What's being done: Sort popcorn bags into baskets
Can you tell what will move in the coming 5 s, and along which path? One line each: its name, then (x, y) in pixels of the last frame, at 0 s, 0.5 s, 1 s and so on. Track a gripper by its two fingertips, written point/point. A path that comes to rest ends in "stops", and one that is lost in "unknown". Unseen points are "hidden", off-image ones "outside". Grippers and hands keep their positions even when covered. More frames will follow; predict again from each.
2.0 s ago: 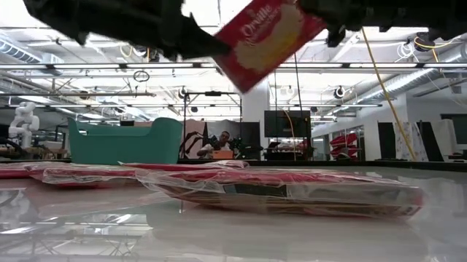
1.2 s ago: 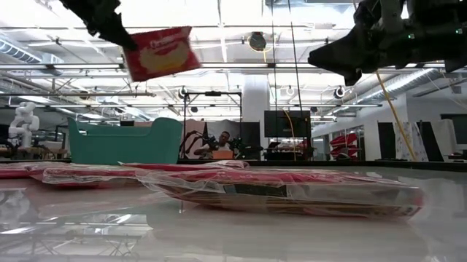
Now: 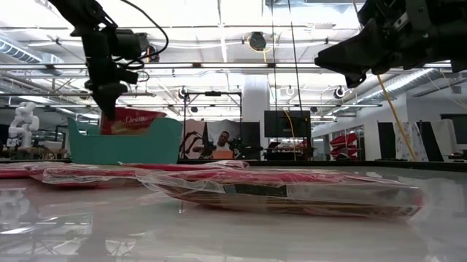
red popcorn bag: (181, 168) (181, 168) (181, 168) (181, 168) (181, 168) (181, 168) (182, 168) (184, 167) (228, 143) (236, 122) (239, 121)
robot's left gripper: (110, 118)/(111, 119) (110, 106)/(118, 113) (126, 109)/(133, 111) (165, 94)/(168, 94) (163, 98)/(164, 96) (129, 140)/(125, 140) (127, 160)/(125, 160) (145, 169)/(143, 171) (189, 116)/(189, 116) (221, 78)/(221, 78) (220, 78)/(220, 78)
robot's right gripper: (318, 57)/(315, 61) (318, 57)/(315, 62) (319, 61)/(316, 66) (324, 75)/(321, 80) (286, 78)/(284, 83) (265, 91)/(264, 95) (263, 88)/(262, 91) (259, 83)/(258, 87) (239, 76)/(242, 79) (225, 48)/(225, 51) (244, 79)/(237, 84)

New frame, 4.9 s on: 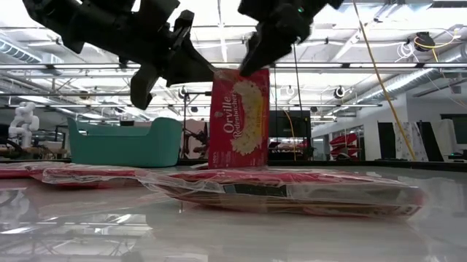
red popcorn bag: (239, 121) (239, 120) (248, 109) (232, 83) (230, 54) (241, 31) (243, 27) (245, 23) (194, 25) (155, 45) (143, 82)
robot's left gripper: (220, 77)/(220, 77) (220, 77)/(220, 78) (201, 63)/(206, 73) (190, 65)/(195, 65) (181, 21)/(183, 13) (198, 30)/(202, 15) (210, 32)/(211, 21) (211, 32)/(211, 31) (162, 30)/(162, 30) (130, 44)/(130, 44) (125, 74)/(125, 74)
robot's right gripper: (242, 74)/(237, 77) (254, 106)/(250, 107) (261, 95)/(260, 96) (247, 80)/(247, 80) (246, 51)/(246, 52) (256, 27)/(256, 28) (258, 15)/(258, 16) (257, 20)/(257, 22) (257, 69)/(262, 73) (261, 78)/(264, 82) (265, 75)/(267, 79)

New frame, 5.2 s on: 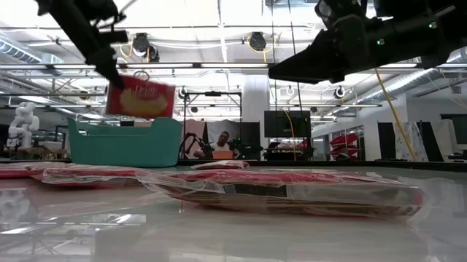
red popcorn bag: (140, 98) (133, 122) (132, 127) (132, 131) hidden hidden hidden hidden hidden hidden hidden
robot's left gripper: (123, 88)/(123, 88) (119, 111)/(119, 111) (116, 116)/(117, 116) (118, 119)/(124, 120) (132, 114)/(136, 116) (153, 97)/(153, 96) (166, 68)/(166, 68) (162, 47)/(162, 46) (157, 46)/(157, 44) (150, 41)/(150, 39) (150, 42)/(150, 40)
robot's right gripper: (268, 75)/(268, 78) (271, 81)/(270, 84) (271, 81)/(270, 84) (271, 80)/(270, 83) (271, 79)/(270, 82) (271, 77)/(271, 85) (294, 54)/(288, 74) (255, 47)/(252, 73) (188, 90)/(183, 122) (226, 147)/(212, 159) (281, 185)/(257, 188)

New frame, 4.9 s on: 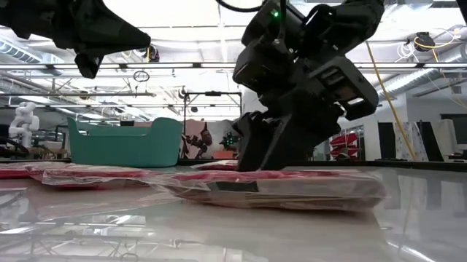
red popcorn bag: (271, 189) (359, 178) (356, 177) (354, 176) (329, 169) (281, 134) (252, 112) (236, 96) (227, 78) (206, 62) (174, 57)
robot's left gripper: (150, 41)/(150, 40) (152, 50)/(152, 49) (155, 55)/(155, 53) (160, 62)/(160, 60) (172, 57)/(173, 56) (205, 55)/(207, 52) (214, 72)/(221, 58) (206, 89)/(213, 76) (210, 77)/(211, 75) (191, 41)/(191, 40) (162, 47)/(162, 46)
robot's right gripper: (269, 183)/(246, 186) (343, 158)/(321, 165) (374, 149)/(352, 156) (379, 188)/(355, 185) (345, 168)/(344, 168) (310, 117)/(310, 117) (294, 95)/(294, 95) (274, 73)/(274, 73) (268, 67)/(268, 66) (270, 50)/(271, 50) (287, 87)/(288, 88)

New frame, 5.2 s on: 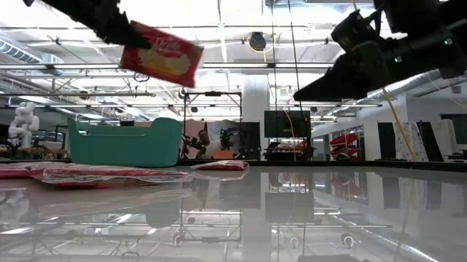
red popcorn bag: (162, 55) (141, 77) (137, 111) (134, 127) (130, 143) (130, 144) (130, 145) (130, 145) hidden (130, 145) (130, 145)
robot's left gripper: (150, 48)/(151, 48) (132, 70)/(133, 70) (129, 102)/(130, 101) (123, 113)/(128, 111) (140, 101)/(146, 99) (142, 130)/(142, 130) (122, 127)/(123, 127) (150, 129)/(150, 129) (128, 133)/(128, 133) (159, 89)/(159, 89) (189, 68)/(189, 68)
robot's right gripper: (294, 97)/(294, 98) (298, 102)/(296, 103) (299, 101)/(296, 102) (303, 99)/(298, 102) (305, 98)/(299, 101) (303, 92)/(297, 96) (301, 87)/(295, 92) (301, 87)/(295, 92) (301, 88)/(296, 93) (293, 94)/(292, 97) (285, 99)/(283, 102)

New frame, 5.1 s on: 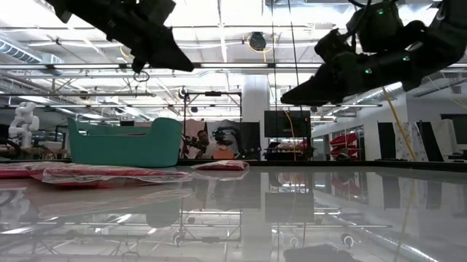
red popcorn bag: (221, 165) (221, 165) (221, 165) (221, 165) (222, 165) (224, 157) (228, 147) (231, 137) (237, 113) (232, 80) (217, 48)
robot's left gripper: (194, 69)/(194, 68) (200, 76)/(201, 75) (198, 77)/(198, 77) (194, 80)/(195, 79) (193, 80)/(193, 79) (192, 77)/(192, 77) (217, 113)/(222, 113) (210, 127)/(217, 132) (222, 113)/(223, 113) (221, 62)/(222, 62) (192, 32)/(193, 30)
robot's right gripper: (282, 98)/(281, 101) (256, 93)/(258, 96) (232, 135)/(236, 137) (231, 155)/(232, 152) (232, 172)/(234, 169) (230, 166)/(230, 166) (228, 152)/(228, 152) (233, 106)/(233, 106) (240, 76)/(241, 77) (278, 71)/(278, 75) (276, 68)/(278, 75)

